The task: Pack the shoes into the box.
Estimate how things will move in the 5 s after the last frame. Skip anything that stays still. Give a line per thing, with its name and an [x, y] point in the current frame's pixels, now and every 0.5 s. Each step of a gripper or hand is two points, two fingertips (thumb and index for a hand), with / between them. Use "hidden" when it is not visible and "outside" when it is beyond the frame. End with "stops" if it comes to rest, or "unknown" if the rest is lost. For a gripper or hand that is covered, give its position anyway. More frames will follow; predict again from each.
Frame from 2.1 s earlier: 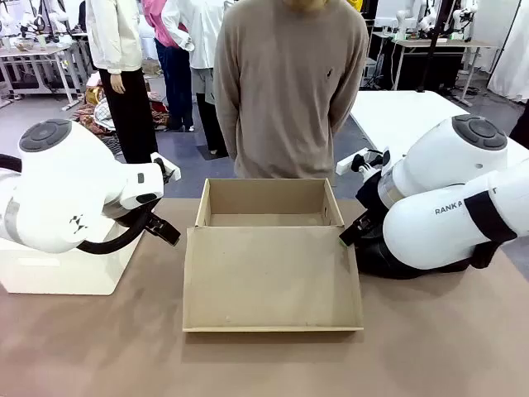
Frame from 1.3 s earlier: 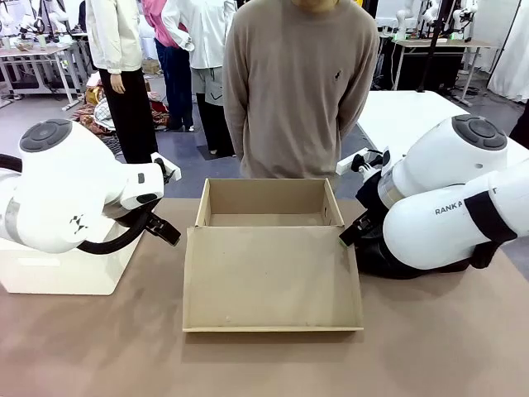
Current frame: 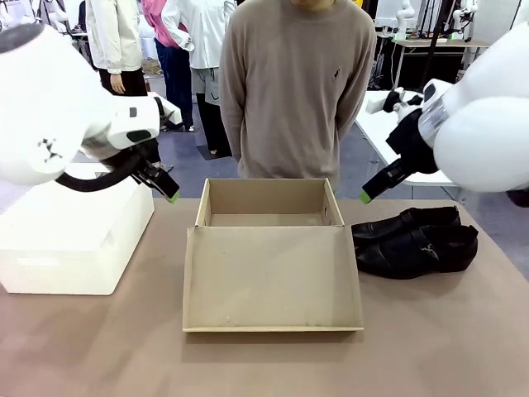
white tissue paper: [68, 215] [68, 215] [68, 215] [68, 215] [68, 215] [68, 215] [68, 215] [68, 215] [76, 193] [134, 135] [221, 113]
hand on the left: outside outside outside outside outside outside [162, 153]/[145, 162] [106, 186]/[82, 197] [95, 164]/[85, 175] [131, 87]/[124, 95] [214, 73]/[208, 82]
hand on the right: outside outside outside outside outside outside outside [337, 199]/[343, 209] [326, 189]/[333, 199] [291, 145]/[285, 161] [278, 119]/[252, 141]
robot's left gripper: [174, 200]/[144, 181] [167, 182]/[139, 162] [155, 172]/[139, 147] [144, 152]/[131, 128] [145, 139]/[130, 120] stops
robot's right gripper: [392, 184]/[363, 200] [401, 163]/[373, 182] [403, 149]/[384, 169] [402, 146]/[390, 166] [404, 140]/[393, 162] [408, 139]/[397, 161] [408, 139]/[397, 162] [424, 136]/[417, 161] [442, 133]/[450, 160] [454, 137]/[473, 165] [454, 137]/[473, 165]

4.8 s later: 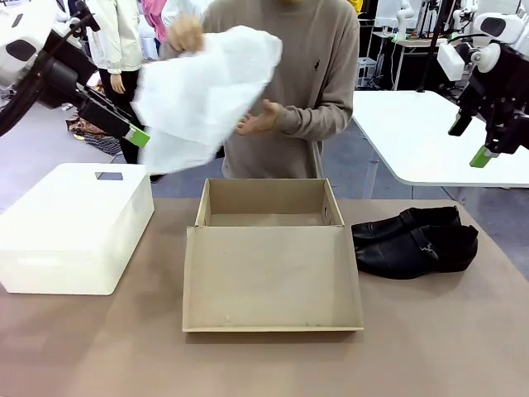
white tissue paper: [200, 96] [252, 139] [267, 191] [276, 216] [279, 228] [280, 239] [281, 249] stops
hand on the left: [198, 43]/[193, 51] [238, 117]/[230, 128] [249, 158]/[246, 168] [251, 163]/[251, 172] [259, 183]/[254, 199] [268, 208]/[257, 233] [277, 233]/[260, 266] [290, 246]/[275, 281] [305, 257]/[293, 291] [263, 275]/[242, 301] [259, 215]/[245, 227]
hand on the right: [265, 102]/[237, 124] [298, 145]/[274, 165] [293, 186]/[307, 196] [274, 224]/[291, 226] [269, 209]/[282, 213] [267, 181]/[277, 189] [266, 154]/[271, 164] [270, 177]/[275, 188] [276, 213]/[281, 224] [278, 214]/[286, 223] [284, 240]/[298, 249]
robot's right gripper: [454, 137]/[473, 165] [454, 137]/[472, 165] [443, 146]/[459, 174] [434, 163]/[447, 186] [431, 163]/[443, 185] [431, 163]/[443, 185] [431, 173]/[442, 195] [430, 182]/[440, 204] [425, 188]/[434, 209] [423, 194]/[432, 214] [423, 200]/[430, 220]

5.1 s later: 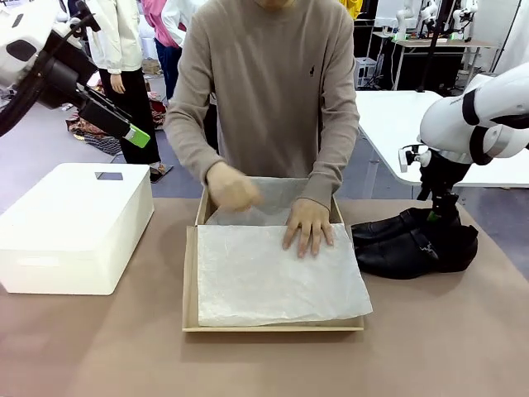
black leather shoe: [405, 227] [405, 227] [405, 226] [405, 226] [406, 225] [406, 224] [412, 217] [420, 207] [429, 199] [431, 198] [432, 192]
hand on the left: [261, 199]/[249, 208] [250, 213]/[240, 224] [271, 224]/[259, 236] [266, 228]/[255, 238] [257, 220]/[246, 229] [252, 206]/[243, 219] [243, 186]/[235, 201] [231, 163]/[226, 178] [230, 167]/[224, 179] [231, 178]/[225, 188] outside
hand on the right: [285, 247]/[301, 256] [287, 235]/[303, 243] [297, 206]/[310, 224] [339, 250]/[350, 257] [330, 262]/[335, 267] [294, 200]/[297, 217] [292, 175]/[295, 194] [311, 174]/[316, 188] [331, 189]/[336, 199] [334, 198]/[338, 208] outside
robot's right gripper: [423, 200]/[430, 221] [422, 203]/[428, 221] [423, 211]/[425, 218] [424, 214]/[424, 215] [426, 211]/[426, 212] [427, 210]/[427, 211] [430, 208]/[431, 209] [439, 197]/[439, 198] [451, 182]/[452, 183] stops

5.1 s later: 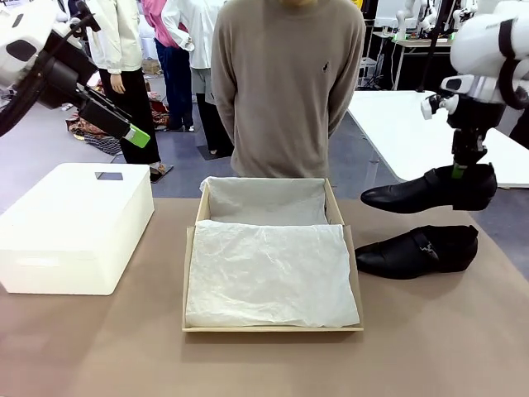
black leather shoe: [432, 190] [424, 163] [383, 145] [361, 144] [359, 145] [331, 152] [295, 162] [275, 179] [272, 187] [273, 191] [271, 197]
robot's right gripper: [454, 178]/[454, 179] [455, 150]/[455, 151] [410, 130]/[410, 131] [382, 132]/[382, 132] [385, 131]/[385, 132] [366, 139]/[366, 140] [321, 147]/[321, 148] [298, 166]/[298, 167] [298, 174]/[298, 175] [299, 176]/[299, 177] [297, 182]/[297, 183]

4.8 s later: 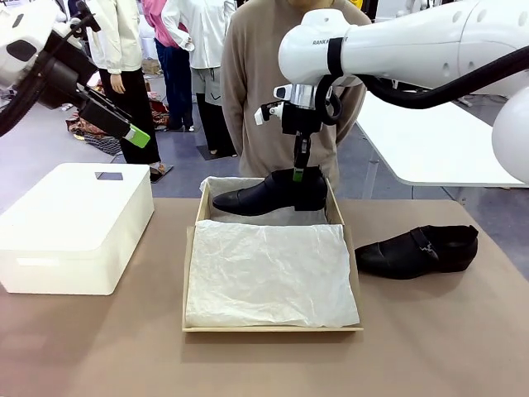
black leather shoe: [273, 194] [269, 203] [266, 208] [266, 212] [268, 217] stops
hand on the left: outside outside outside outside outside outside outside outside outside [226, 176]/[218, 186] [267, 184]/[256, 194]
robot's right gripper: [299, 179]/[299, 180] [294, 188]/[294, 189] [289, 195]/[289, 196] [289, 201]/[289, 201] [290, 201]/[290, 204] [292, 194]/[293, 204] [295, 179]/[297, 192] [295, 179]/[297, 192] [295, 178]/[298, 191] [319, 153]/[324, 167] [379, 151]/[387, 169]

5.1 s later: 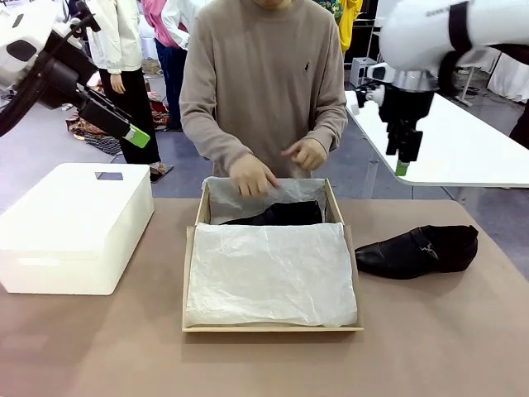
black leather shoe: [270, 220] [269, 219] [264, 196] [262, 204] [261, 208] [263, 208] [266, 210] [266, 210] [266, 210] hidden hidden
hand on the left: [278, 186]/[265, 196] [281, 207]/[274, 215] [276, 172]/[265, 177] [256, 199]/[247, 204] [246, 210]/[236, 214] [248, 214]/[239, 218] [243, 205]/[235, 210] [215, 156]/[208, 160] [225, 165]/[219, 172] [244, 181]/[239, 191] [254, 189]/[246, 203]
hand on the right: [283, 153]/[295, 162] [292, 203]/[293, 214] [279, 184]/[270, 207] [266, 201]/[272, 214] [259, 208]/[274, 214] [262, 213]/[276, 218] [275, 205]/[284, 210] [306, 157]/[309, 164] [308, 163]/[316, 173] [301, 189]/[305, 205] [284, 190]/[288, 206]
robot's right gripper: [390, 154]/[397, 173] [406, 169]/[411, 189] [405, 168]/[410, 188] [405, 168]/[410, 188] [418, 168]/[424, 188] [448, 173]/[459, 195] [451, 184]/[463, 207] [451, 183]/[463, 206] [447, 196]/[457, 218] [443, 207]/[454, 229] [443, 216]/[454, 238]

